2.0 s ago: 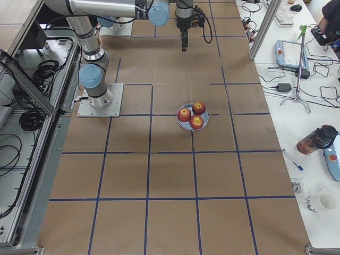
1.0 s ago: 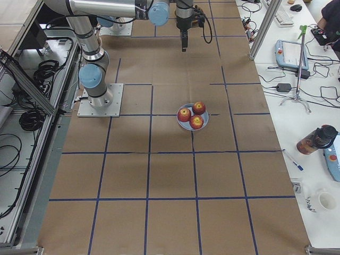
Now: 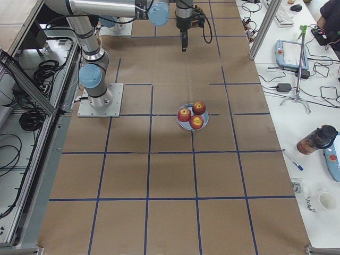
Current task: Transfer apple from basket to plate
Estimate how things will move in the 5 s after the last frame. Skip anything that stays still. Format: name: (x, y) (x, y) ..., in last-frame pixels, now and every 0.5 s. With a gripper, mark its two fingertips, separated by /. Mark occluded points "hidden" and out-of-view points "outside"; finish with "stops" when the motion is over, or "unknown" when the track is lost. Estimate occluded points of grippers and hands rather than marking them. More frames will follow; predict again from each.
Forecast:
red-yellow apple: hidden hidden hidden hidden hidden hidden hidden hidden (197, 32) (194, 40) (191, 49)
robot's left gripper: outside/(177, 3) outside/(180, 1) outside/(186, 5) (191, 8)/(189, 14) (192, 13)/(189, 19) (192, 16)/(190, 21) (195, 13)/(194, 17) (200, 19)/(199, 23) (196, 37)/(195, 42) (194, 50)/(193, 55) (192, 54)/(191, 58)

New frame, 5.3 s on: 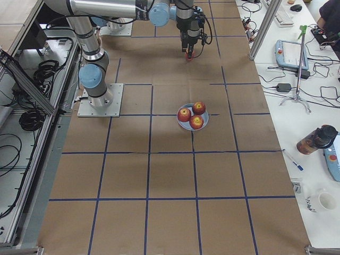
red-yellow apple: (189, 55) (189, 55) (189, 55) (189, 55) (189, 55) (189, 55) (189, 55) (189, 55) (192, 51) (196, 49) (199, 60)
robot's left gripper: (190, 54)/(190, 59) (190, 53)/(189, 59) (192, 36)/(191, 44) (190, 5)/(188, 12) outside outside stops
robot's right gripper: (183, 41)/(184, 52) (183, 41)/(184, 52) (183, 41)/(184, 52) (186, 41)/(187, 51) (191, 38)/(191, 48) (192, 38)/(192, 47) (191, 46)/(191, 54) (188, 52)/(188, 61) (190, 53)/(189, 59) (195, 48)/(194, 53) (196, 63)/(197, 69)

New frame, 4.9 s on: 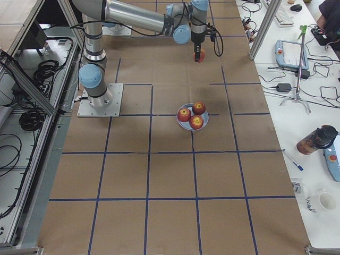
red-yellow apple: (199, 55) (197, 81) (195, 100) (194, 104) (194, 108) stops
robot's right gripper: (197, 59)/(197, 65) (193, 87)/(194, 93) (192, 102)/(194, 109) (191, 106)/(193, 113) (192, 108)/(193, 115) (192, 101)/(194, 114) (187, 81)/(189, 93) (181, 56)/(182, 67) (177, 44)/(177, 55) (178, 42)/(179, 52) (178, 42)/(179, 52)

